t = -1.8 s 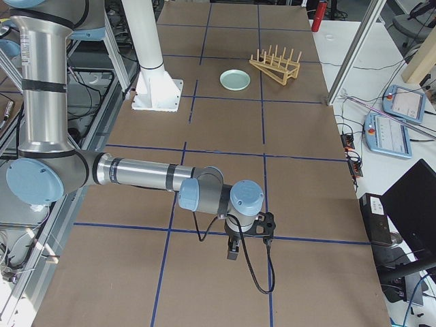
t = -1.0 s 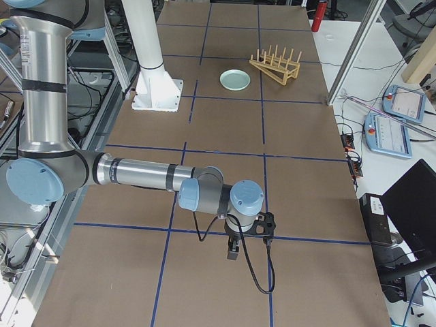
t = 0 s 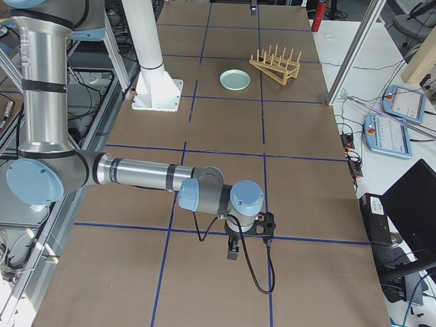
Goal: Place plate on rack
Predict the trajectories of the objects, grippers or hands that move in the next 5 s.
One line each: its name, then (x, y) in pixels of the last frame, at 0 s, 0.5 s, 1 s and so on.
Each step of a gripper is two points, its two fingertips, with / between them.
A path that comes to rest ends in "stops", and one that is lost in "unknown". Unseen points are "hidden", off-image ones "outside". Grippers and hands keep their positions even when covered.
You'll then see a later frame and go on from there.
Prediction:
pale green plate: (235, 80) (235, 80) (235, 80) (235, 80) (235, 80) (235, 80) (235, 80) (235, 79) (234, 79) (233, 79) (243, 61)
right gripper: (253, 14)/(253, 9) (248, 34)/(248, 28) (243, 54)/(243, 48) (238, 74)/(238, 67) (235, 84)/(235, 77) (233, 92)/(233, 85) (233, 93)/(233, 86) (232, 91)/(232, 86) (233, 89)/(233, 84) (233, 86)/(233, 83) (244, 64)/(243, 62)

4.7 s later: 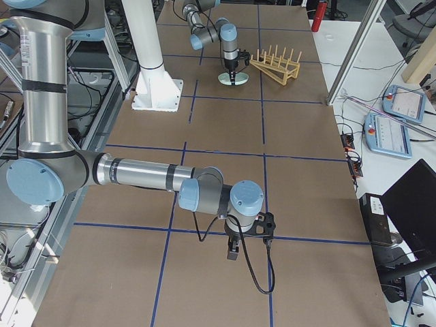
pale green plate: (233, 78) (248, 52) (263, 26) (278, 13) (289, 18) (292, 27) (295, 36) (294, 41) (292, 44) (290, 47) (289, 51)
right gripper: (233, 85)/(233, 82) (250, 53)/(249, 50) (266, 20)/(265, 18) (275, 2)/(274, 0) outside outside (300, 22)/(298, 22) (298, 25)/(296, 25) (296, 29)/(294, 29) (294, 32)/(292, 33) (293, 36)/(291, 37)

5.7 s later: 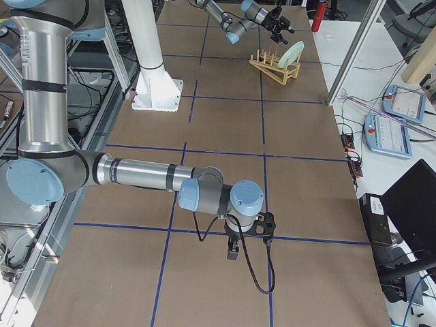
right gripper: (294, 32)/(287, 43) (289, 25)/(283, 35) (284, 18)/(279, 26) (279, 11)/(276, 18) outside outside outside outside outside outside outside

